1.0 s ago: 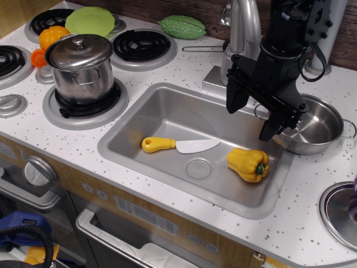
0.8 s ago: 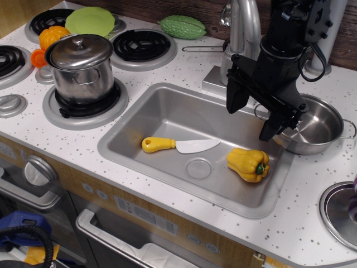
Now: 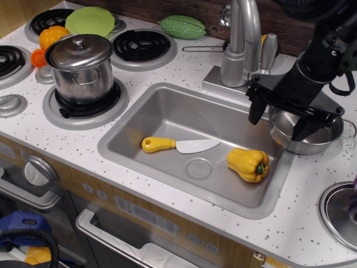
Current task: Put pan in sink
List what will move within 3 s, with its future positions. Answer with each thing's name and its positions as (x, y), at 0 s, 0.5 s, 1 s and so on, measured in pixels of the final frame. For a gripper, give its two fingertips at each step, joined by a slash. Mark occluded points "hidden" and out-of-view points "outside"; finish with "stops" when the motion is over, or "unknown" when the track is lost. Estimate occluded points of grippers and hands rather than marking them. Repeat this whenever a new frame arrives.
shallow steel pan: (306, 124) (306, 124) (306, 123) (304, 130) (300, 137) (248, 142) (214, 155)
black robot gripper: (253, 123)/(296, 140) (254, 124)/(296, 135) (253, 126)/(296, 134) (251, 139)/(286, 141) (252, 146)/(272, 145) (208, 132)/(219, 134) (181, 139)/(189, 144)

